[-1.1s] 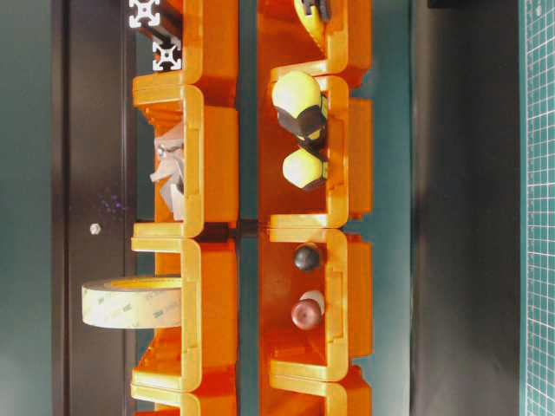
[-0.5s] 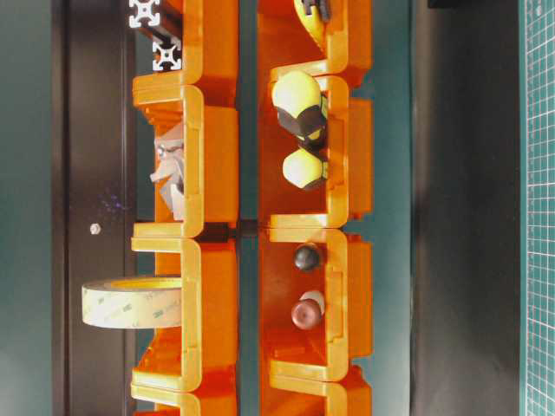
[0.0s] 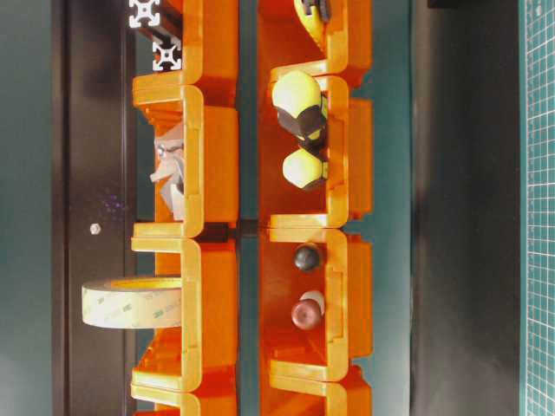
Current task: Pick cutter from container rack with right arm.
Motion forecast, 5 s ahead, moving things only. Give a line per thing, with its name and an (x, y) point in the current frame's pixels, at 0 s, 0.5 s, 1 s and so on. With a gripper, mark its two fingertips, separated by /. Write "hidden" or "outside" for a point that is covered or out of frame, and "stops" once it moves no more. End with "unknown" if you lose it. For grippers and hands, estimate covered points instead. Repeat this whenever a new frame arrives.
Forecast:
yellow utility cutter: (313, 18) (313, 18) (313, 18) (313, 18) (313, 18) (313, 18) (313, 18) (248, 16) (149, 15) (303, 132) (496, 272)
black two-finger gripper: outside outside outside outside outside outside (309, 24)/(333, 16) (198, 16)/(224, 3) outside outside (473, 307)/(526, 286)

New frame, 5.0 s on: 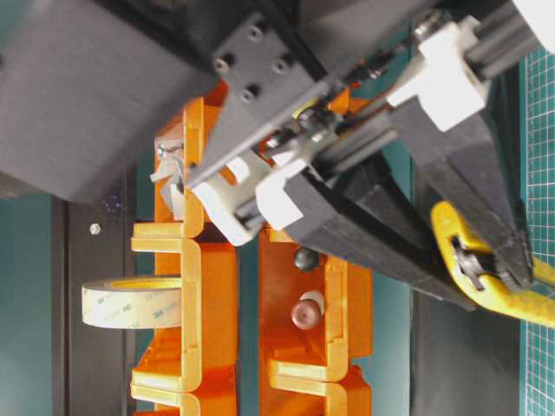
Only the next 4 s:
yellow utility cutter: (496, 273) (522, 234) hidden hidden hidden hidden hidden hidden hidden
black two-finger gripper: (473, 308)/(526, 287) (520, 279)/(551, 259) (550, 253)/(553, 215) (553, 169)/(553, 117) outside outside outside outside outside

